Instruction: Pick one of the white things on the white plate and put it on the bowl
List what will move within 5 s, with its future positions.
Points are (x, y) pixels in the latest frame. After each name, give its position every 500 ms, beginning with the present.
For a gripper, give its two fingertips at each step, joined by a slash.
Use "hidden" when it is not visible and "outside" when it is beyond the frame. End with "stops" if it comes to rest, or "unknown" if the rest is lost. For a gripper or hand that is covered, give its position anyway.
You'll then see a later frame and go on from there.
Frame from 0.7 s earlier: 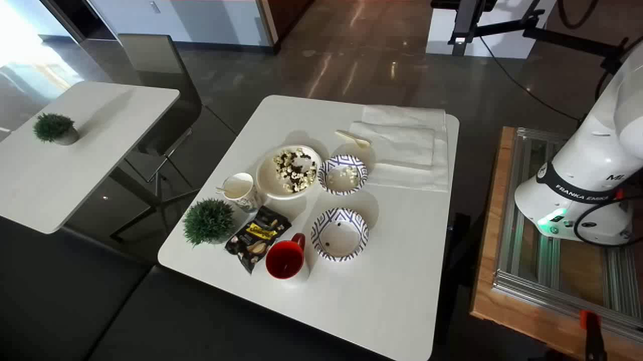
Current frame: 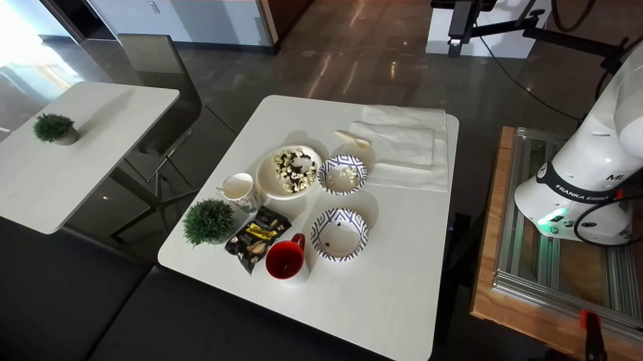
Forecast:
gripper: (463, 42)/(453, 56) (402, 84)/(386, 103) (354, 105)/(338, 125) (328, 130)/(311, 150) (319, 150)/(299, 168) (318, 150)/(297, 168) (312, 156)/(293, 174) (307, 163)/(292, 176) (303, 166)/(292, 176) stops

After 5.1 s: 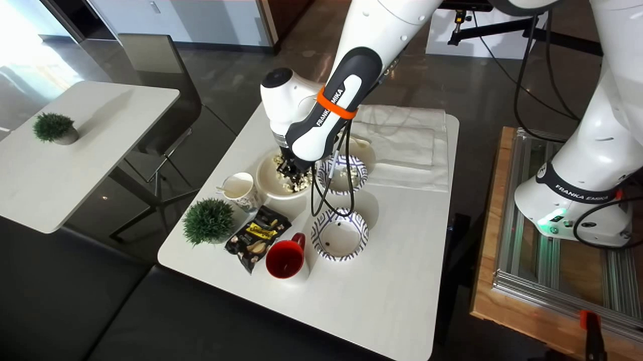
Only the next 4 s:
white popcorn piece: (289, 174) (289, 175) (290, 175) (290, 173) (293, 167) (308, 162) (323, 164) (329, 172) (331, 176)
gripper: (304, 171)/(297, 178) (302, 172)/(297, 177) (300, 172)/(296, 176) (299, 172)/(296, 175) (304, 166)/(301, 168) (323, 158)/(320, 161) (344, 159)/(341, 162) (346, 154)/(336, 170) (335, 127)/(314, 148)

